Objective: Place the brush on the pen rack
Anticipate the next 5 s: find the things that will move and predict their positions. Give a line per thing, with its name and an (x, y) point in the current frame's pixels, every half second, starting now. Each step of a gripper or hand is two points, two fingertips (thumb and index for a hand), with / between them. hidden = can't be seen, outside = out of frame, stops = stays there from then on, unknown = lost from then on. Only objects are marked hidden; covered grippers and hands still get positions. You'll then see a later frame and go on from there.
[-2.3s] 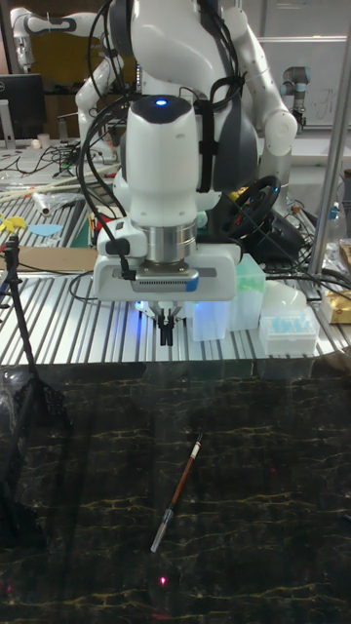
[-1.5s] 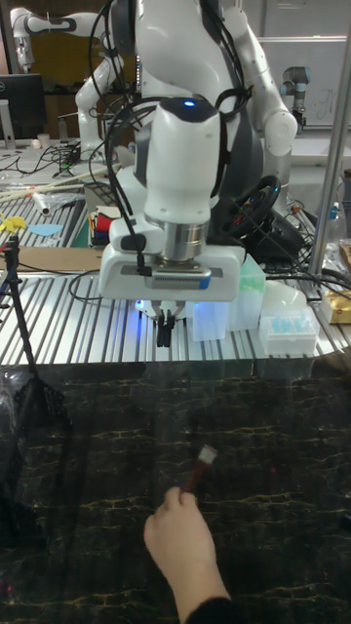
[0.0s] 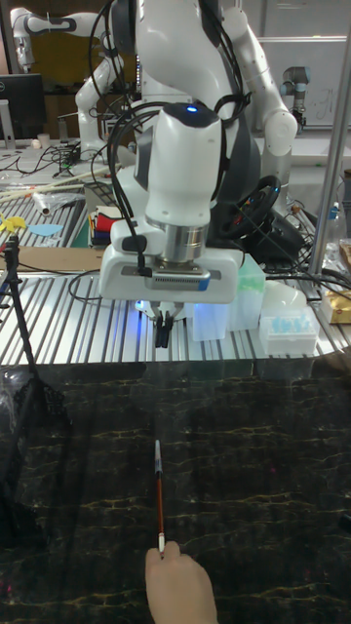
robot gripper: (158, 347)/(165, 347) (158, 347)/(165, 347) (158, 352)/(165, 352) (158, 355)/(165, 355) (158, 355)/(165, 356) (159, 356)/(167, 356) (161, 356)/(168, 356) (162, 357)/(169, 357) (161, 362)/(168, 362) (160, 366)/(168, 366) (160, 370)/(167, 370)
human hand: (154, 549)/(169, 543) (148, 555)/(163, 554) outside outside outside outside outside outside outside outside outside

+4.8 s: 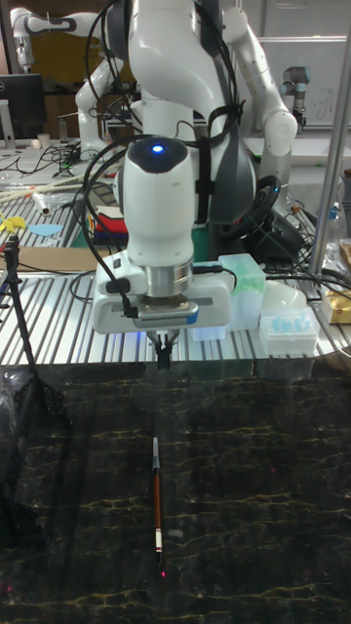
robot gripper: (160, 369)/(167, 369) (159, 373)/(166, 373) (157, 378)/(165, 378) (157, 381)/(164, 381) (156, 381)/(163, 381) (155, 381)/(162, 381) (155, 380)/(162, 380) (155, 378)/(162, 378) (155, 384)/(162, 384) (153, 398)/(160, 398) (151, 416)/(158, 416)

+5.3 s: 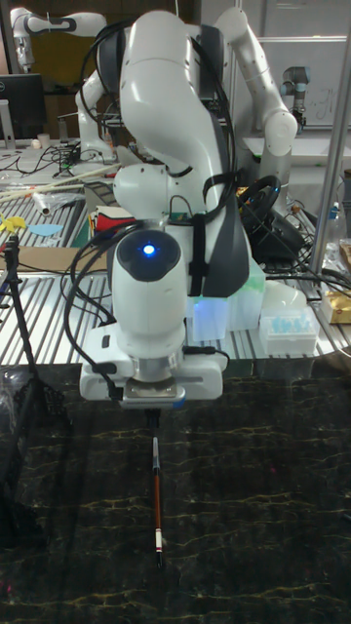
robot gripper: (149, 427)/(156, 427) (149, 432)/(156, 432) (150, 438)/(157, 438) (150, 443)/(157, 443) (152, 455)/(159, 455) (153, 467)/(160, 467) (154, 479)/(161, 479) (154, 481)/(161, 481) stops

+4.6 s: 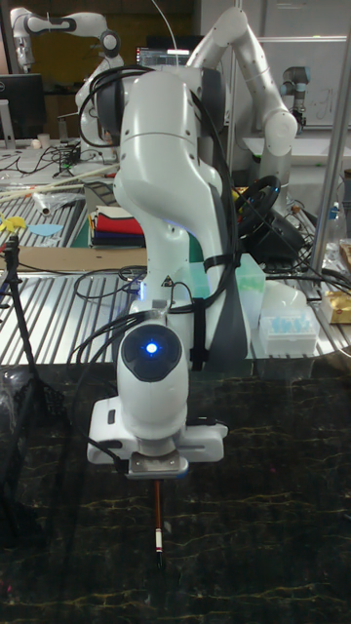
robot gripper: (154, 480)/(161, 480) (154, 482)/(160, 482) (154, 484)/(160, 484) (154, 486)/(161, 486) (154, 489)/(160, 489) (154, 492)/(160, 492) (155, 497)/(161, 497) (153, 497)/(163, 497) (150, 497)/(166, 497) (135, 496)/(179, 495) (129, 497)/(185, 496)

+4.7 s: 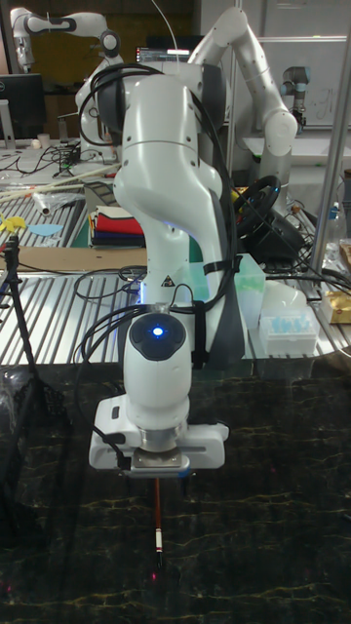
robot gripper: (129, 495)/(185, 495) (128, 498)/(185, 497) (127, 501)/(186, 500) (127, 502)/(186, 500) (127, 503)/(186, 501) (127, 504)/(186, 502) (136, 504)/(178, 503) (144, 505)/(170, 504) (152, 505)/(164, 504) (153, 505)/(162, 504) (151, 505)/(160, 505)

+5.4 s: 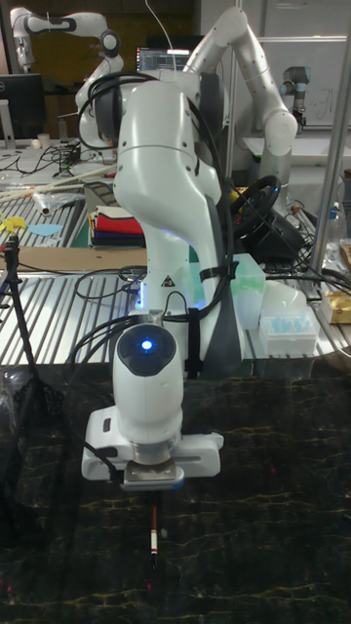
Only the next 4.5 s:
brown calligraphy brush with clear cap: (154, 503) (151, 486) (148, 468) (145, 451) (142, 433) (138, 423) (138, 417) (139, 409) (137, 395) (136, 382)
robot gripper: (149, 506)/(158, 505) (146, 488)/(155, 488) (144, 470)/(153, 471) (141, 452)/(150, 454) (137, 434)/(146, 437) (134, 423)/(142, 427) (133, 417)/(141, 421) (134, 410)/(142, 414) (132, 396)/(140, 400) (131, 382)/(138, 387)

